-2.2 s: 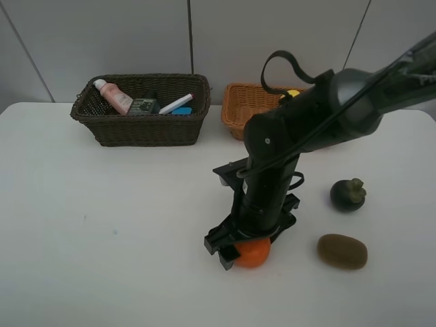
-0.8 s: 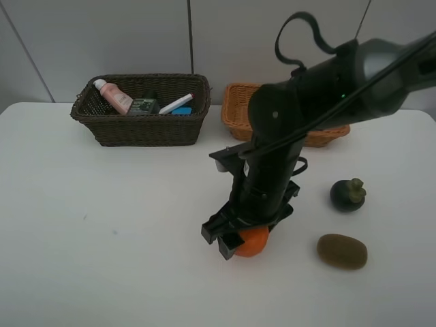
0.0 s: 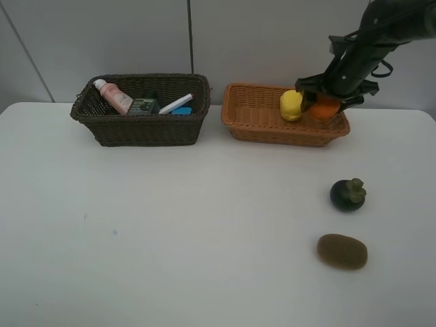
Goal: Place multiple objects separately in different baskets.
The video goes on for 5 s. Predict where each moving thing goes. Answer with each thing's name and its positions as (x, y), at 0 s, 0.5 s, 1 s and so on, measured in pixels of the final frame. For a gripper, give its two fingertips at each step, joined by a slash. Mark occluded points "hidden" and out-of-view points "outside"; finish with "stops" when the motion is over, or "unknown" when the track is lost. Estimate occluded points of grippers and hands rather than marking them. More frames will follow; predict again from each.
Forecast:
dark mangosteen: (348, 195) (348, 195) (348, 195) (348, 195) (348, 195) (348, 195) (349, 195) (354, 168) (336, 141) (307, 122) (302, 120)
black gripper: (304, 111)/(340, 111) (312, 120)/(352, 122) (320, 140)/(364, 142) (325, 162)/(371, 163) (326, 180)/(372, 180) (324, 195)/(369, 194) (327, 206)/(365, 204) (333, 182)/(368, 180) (317, 143)/(352, 143) (293, 110)/(327, 112) (300, 121)/(339, 122)

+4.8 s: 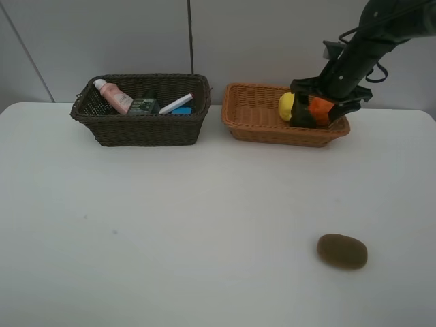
brown kiwi: (342, 251) (342, 251) (342, 251) (342, 251) (342, 251) (342, 251) (342, 251) (342, 251) (341, 249) (341, 246) (302, 138)
black gripper: (294, 123)/(330, 122) (309, 117)/(353, 121) (326, 166)/(370, 164) (345, 258)/(382, 240) (350, 265)/(376, 238) (348, 265)/(367, 236) (338, 270)/(357, 240) (337, 281)/(355, 247) (337, 277)/(353, 246) (337, 273)/(350, 244) (290, 153)/(312, 139)

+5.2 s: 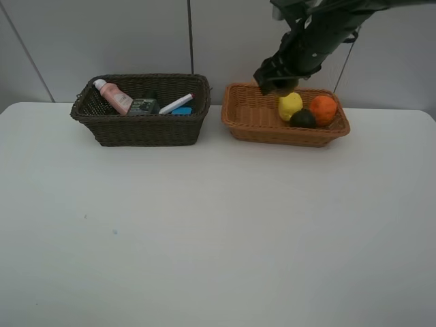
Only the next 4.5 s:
brown kiwi: (283, 84) (258, 96) (244, 102) stops
black gripper: (266, 93)/(292, 86) (245, 104)/(269, 97) (282, 89)/(322, 84) (343, 90)/(394, 93) outside outside outside outside outside outside

